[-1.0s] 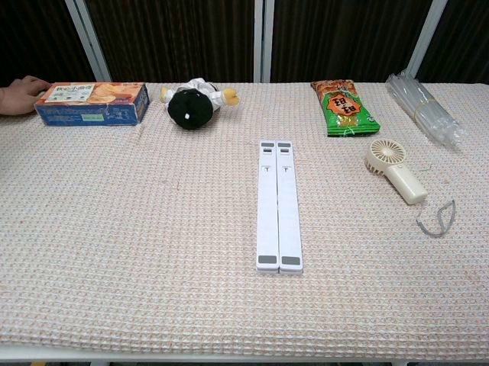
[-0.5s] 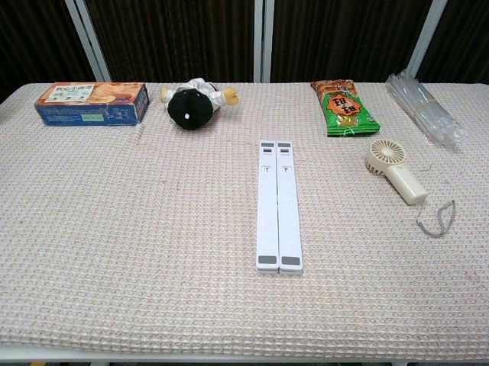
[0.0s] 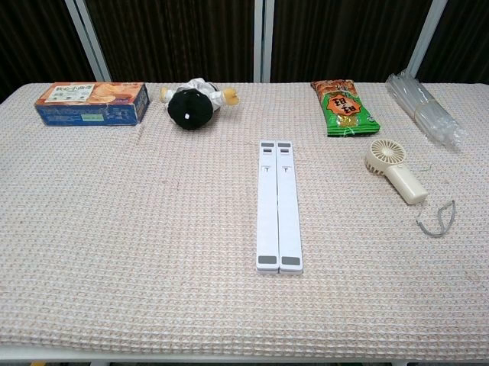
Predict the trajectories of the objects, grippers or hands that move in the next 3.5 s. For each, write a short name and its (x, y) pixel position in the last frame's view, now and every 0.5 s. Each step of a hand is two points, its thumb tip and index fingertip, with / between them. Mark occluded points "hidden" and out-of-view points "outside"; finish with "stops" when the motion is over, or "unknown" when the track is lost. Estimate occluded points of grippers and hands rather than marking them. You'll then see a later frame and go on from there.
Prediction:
right robot hand: outside (487, 210)/(475, 180) (457, 199)/(421, 169) (440, 191)/(401, 163) (439, 195)/(400, 165) (441, 197)/(401, 166) (487, 130)/(455, 103) outside

